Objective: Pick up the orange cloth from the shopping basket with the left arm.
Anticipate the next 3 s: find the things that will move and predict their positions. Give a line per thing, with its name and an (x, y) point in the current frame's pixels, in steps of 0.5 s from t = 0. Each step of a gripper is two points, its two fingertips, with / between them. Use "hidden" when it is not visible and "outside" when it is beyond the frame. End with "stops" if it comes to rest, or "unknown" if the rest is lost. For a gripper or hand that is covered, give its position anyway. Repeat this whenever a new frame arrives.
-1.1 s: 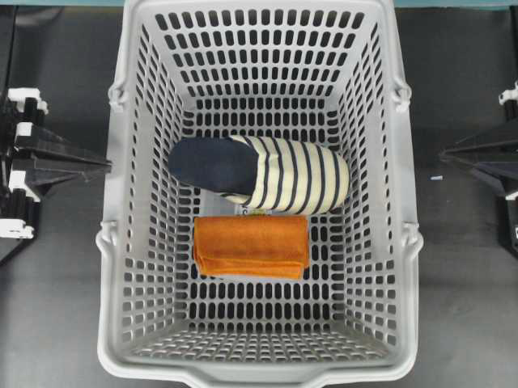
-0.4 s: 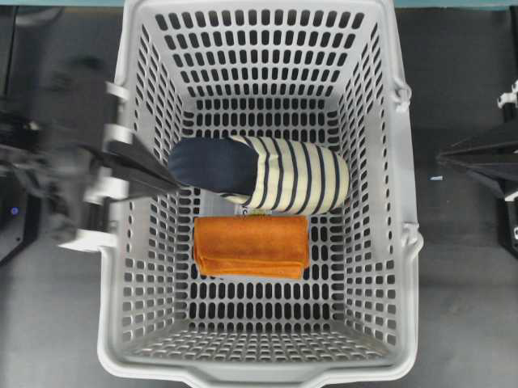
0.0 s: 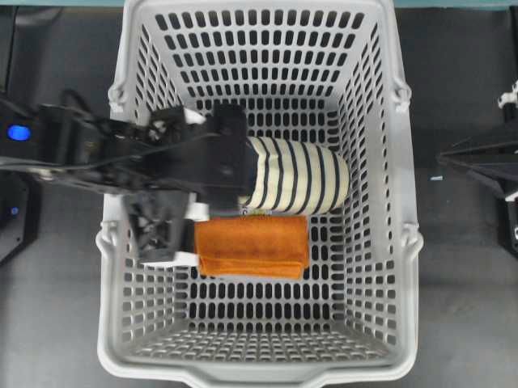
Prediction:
orange cloth: (251, 247) (251, 247) (251, 247) (251, 247) (250, 248) (252, 234) (249, 215)
left gripper: (217, 174)/(204, 226) (230, 182)/(218, 250) (247, 204)/(241, 270) (246, 212)/(242, 272) (245, 230)/(243, 259) (240, 223)/(238, 234) (233, 201)/(231, 212)
right gripper: (438, 154)/(438, 158) (433, 132)/(441, 183) (435, 131)/(442, 179) stops

